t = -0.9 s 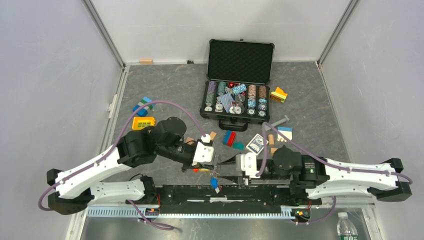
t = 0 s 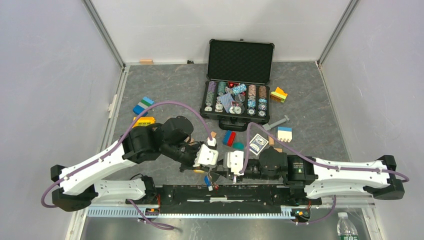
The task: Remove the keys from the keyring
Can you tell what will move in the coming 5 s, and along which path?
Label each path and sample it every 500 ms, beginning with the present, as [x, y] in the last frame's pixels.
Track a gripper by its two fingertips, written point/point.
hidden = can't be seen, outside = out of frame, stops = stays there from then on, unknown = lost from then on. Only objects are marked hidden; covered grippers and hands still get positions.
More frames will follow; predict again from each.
keyring with bunch of tagged keys: [209, 181] [209, 181] [211, 181] [214, 179] [218, 177] [218, 178] [218, 175] [218, 176] stops
yellow-tagged key: [199, 171] [199, 171] [204, 172] [210, 172] [212, 170] [213, 169] [213, 167] [215, 167] stops
robot's left gripper: [209, 170]/[209, 170] [209, 171]/[209, 171] [209, 170]/[209, 170] [210, 167]/[209, 169] [211, 168]/[211, 168] [212, 170]/[212, 170] [210, 163]/[209, 167] [214, 159]/[214, 164] [216, 162]/[216, 162] stops
robot's right gripper: [212, 170]/[212, 164] [210, 169]/[210, 166] [210, 167]/[210, 167] [212, 165]/[212, 165] [214, 165]/[214, 165] [216, 162]/[216, 162] [216, 163]/[216, 163] [216, 163]/[216, 163] [217, 162]/[217, 162] stops

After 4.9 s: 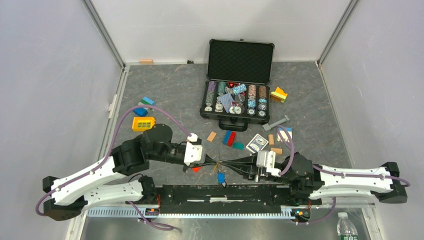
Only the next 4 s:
keyring with bunch of tagged keys: [221, 176] [227, 172] [227, 170] [227, 161] [234, 163] [237, 161] [236, 165] [237, 172] [237, 173]
yellow-tagged key: [216, 167] [221, 168] [213, 163] [211, 159] stops
robot's left gripper: [217, 164]/[217, 164] [219, 166]/[219, 166] [213, 161]/[213, 161] [215, 157]/[215, 157] [201, 137]/[214, 146] [181, 134]/[198, 140] [176, 135]/[195, 140] [170, 137]/[189, 140] [167, 140]/[185, 142]
robot's right gripper: [220, 161]/[220, 161] [220, 160]/[220, 160] [228, 150]/[228, 150] [235, 146]/[235, 146] [237, 147]/[237, 147] [244, 142]/[244, 142] [252, 148]/[263, 144] [247, 145]/[263, 139] [256, 143]/[272, 140]

